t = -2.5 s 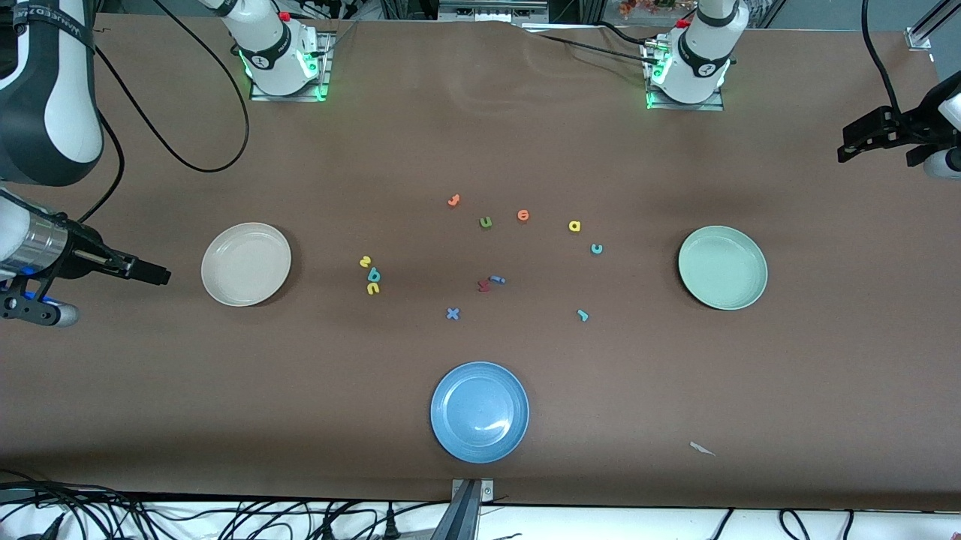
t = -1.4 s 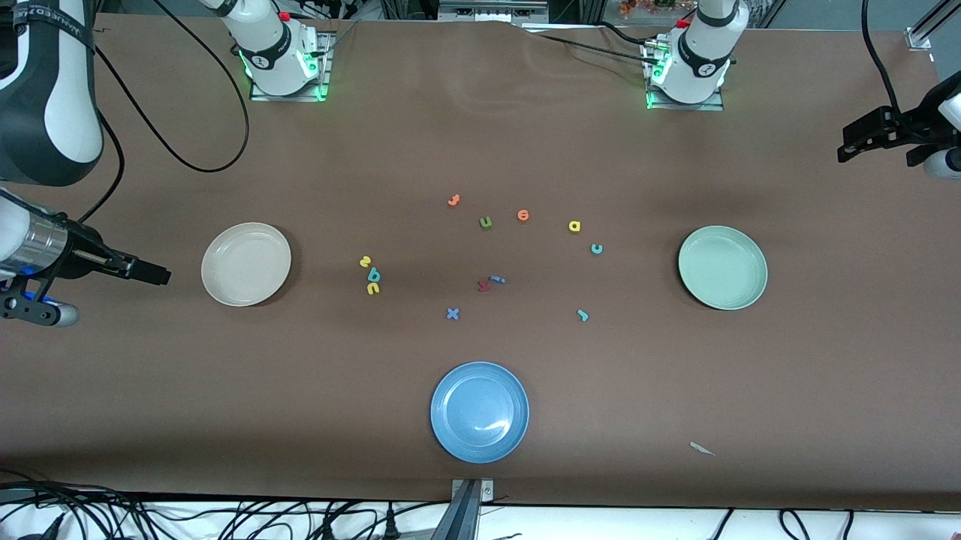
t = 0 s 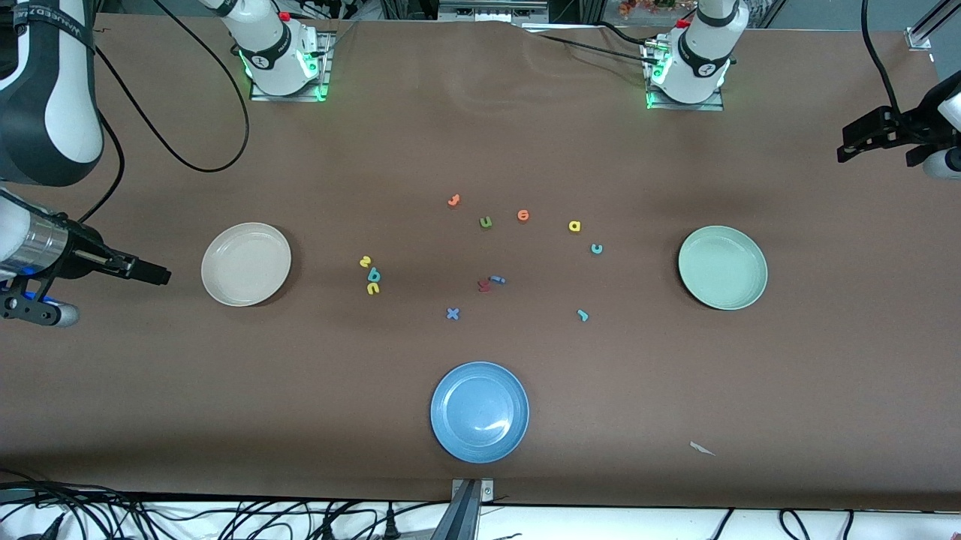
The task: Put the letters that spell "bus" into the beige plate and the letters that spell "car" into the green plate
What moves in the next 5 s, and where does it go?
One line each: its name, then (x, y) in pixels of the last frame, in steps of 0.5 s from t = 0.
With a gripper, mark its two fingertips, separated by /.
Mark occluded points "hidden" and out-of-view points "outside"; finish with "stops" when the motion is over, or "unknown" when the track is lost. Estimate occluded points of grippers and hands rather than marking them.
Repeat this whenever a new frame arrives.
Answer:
robot's right gripper: (118, 264)/(166, 278) (118, 264)/(166, 278) (118, 264)/(166, 278) (118, 264)/(166, 278) (118, 264)/(166, 278) (139, 265)/(187, 277) (222, 269)/(271, 279) (307, 266)/(350, 277) (338, 258)/(376, 269) (345, 257)/(382, 260) (347, 262)/(384, 261)

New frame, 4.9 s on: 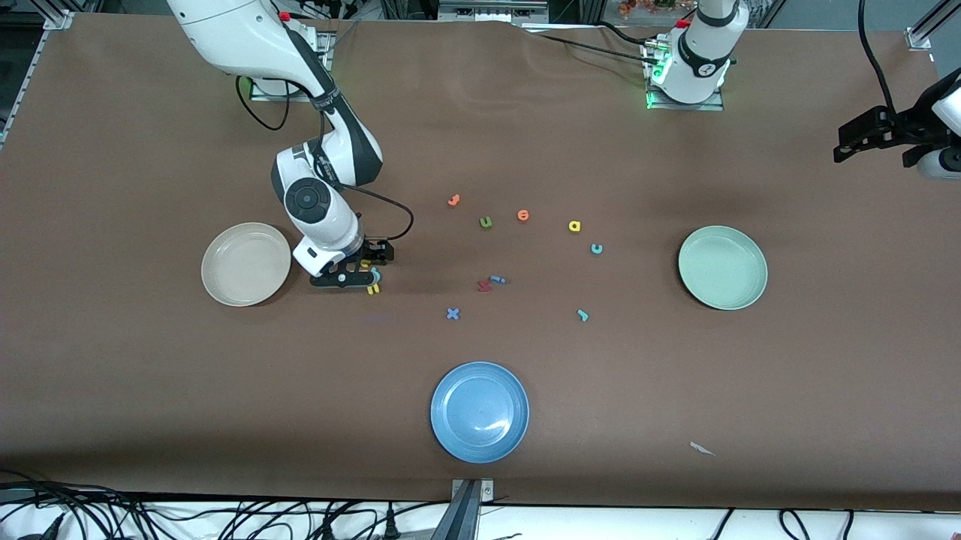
yellow letter s: (365, 261) (365, 262) (365, 264) (365, 264) (360, 263) (354, 261) hidden hidden (219, 272) hidden hidden
robot's left gripper: (836, 158)/(899, 163) (836, 158)/(899, 163) (835, 158)/(898, 163) (835, 158)/(898, 163) (832, 158)/(894, 164) (820, 158)/(879, 166) (768, 186)/(823, 197) (688, 212)/(736, 226) (618, 245)/(657, 262) (590, 255)/(626, 272) (590, 250)/(624, 266)
robot's right gripper: (347, 262)/(384, 261) (351, 261)/(380, 260) (354, 263)/(379, 261) (360, 263)/(374, 262) (362, 263)/(372, 262) (325, 260)/(336, 260) (232, 264)/(243, 264) (215, 265)/(226, 264) (213, 268)/(248, 268) (238, 276)/(279, 284) (301, 274)/(339, 289)

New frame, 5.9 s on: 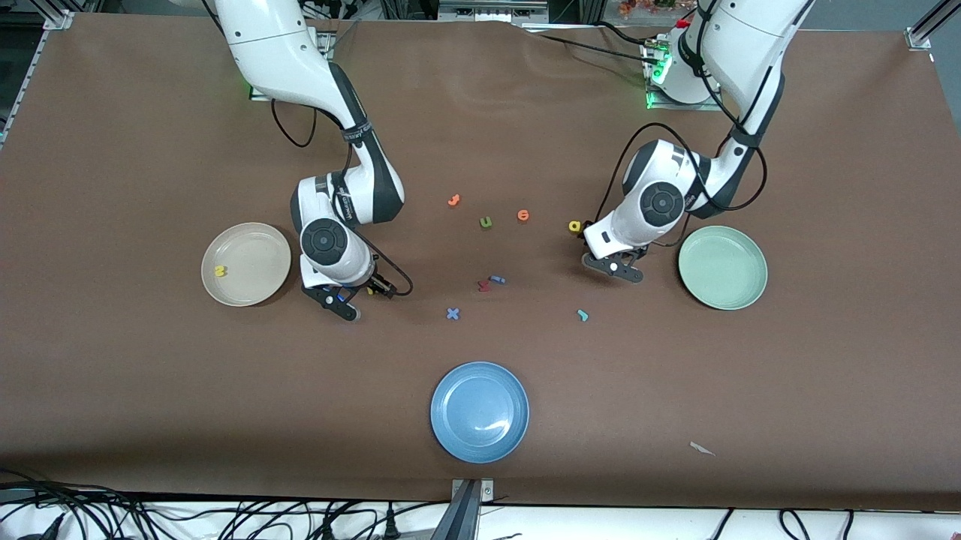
robot's left gripper: (585, 241)/(617, 253) (585, 242)/(608, 251) (587, 244)/(601, 249) (595, 251)/(607, 255) (668, 264)/(681, 268) (699, 259)/(715, 264) (675, 255)/(702, 264) (597, 243)/(623, 250) (567, 232)/(593, 236) (558, 224)/(587, 229) (564, 222)/(585, 225)
robot's right gripper: (357, 270)/(386, 289) (363, 273)/(383, 285) (368, 273)/(382, 282) (369, 273)/(379, 280) (362, 269)/(373, 275) (289, 272)/(302, 276) (237, 264)/(250, 266) (237, 269)/(272, 273) (291, 286)/(332, 278) (335, 298)/(373, 284) (344, 299)/(379, 286)

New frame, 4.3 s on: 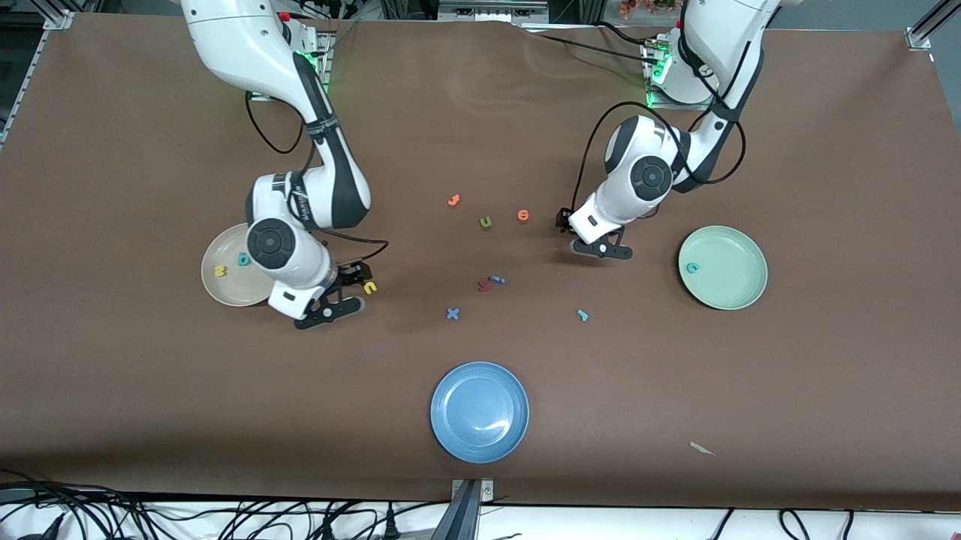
yellow letter u: (369, 288) hidden hidden hidden hidden hidden hidden hidden (269, 255) stops
robot's left gripper: (561, 229)/(589, 233) (559, 220)/(589, 225) (567, 222)/(582, 225) (571, 226)/(583, 228) (651, 256)/(664, 259) (701, 259)/(717, 265) (693, 262)/(720, 273) (624, 295)/(650, 304) (580, 308)/(606, 314) (565, 305)/(592, 312) (569, 306)/(595, 312)
robot's right gripper: (322, 294)/(361, 281) (342, 300)/(379, 286) (353, 297)/(376, 289) (355, 297)/(374, 290) (359, 296)/(369, 292) (356, 295)/(367, 292) (280, 283)/(291, 282) (253, 261)/(263, 260) (223, 268)/(260, 268) (145, 253)/(191, 258) (112, 251)/(162, 258)

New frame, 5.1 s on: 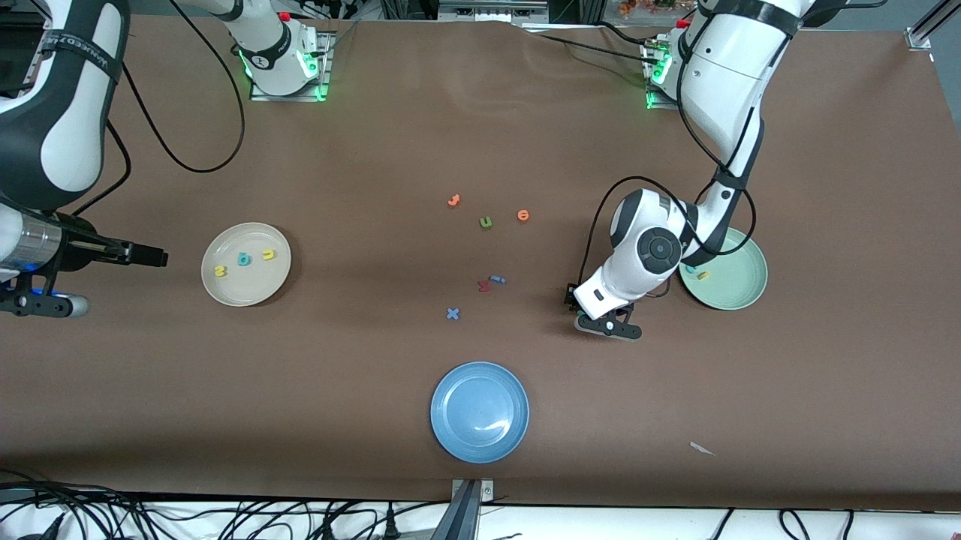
teal letter r: hidden hidden hidden hidden hidden (707, 293) (730, 269) (722, 274) stops
robot's left gripper: (569, 306)/(595, 312) (569, 306)/(590, 311) (577, 309)/(587, 311) (585, 313)/(589, 313) (614, 309)/(618, 310) (715, 282)/(719, 284) (728, 258)/(732, 259) (717, 261)/(736, 267) (711, 257)/(751, 270) (746, 231)/(792, 247) (829, 182)/(889, 201)
robot's right gripper: (113, 253)/(164, 260) (120, 255)/(171, 262) (121, 265)/(170, 273) (102, 270)/(152, 275) (104, 252)/(153, 260) stops

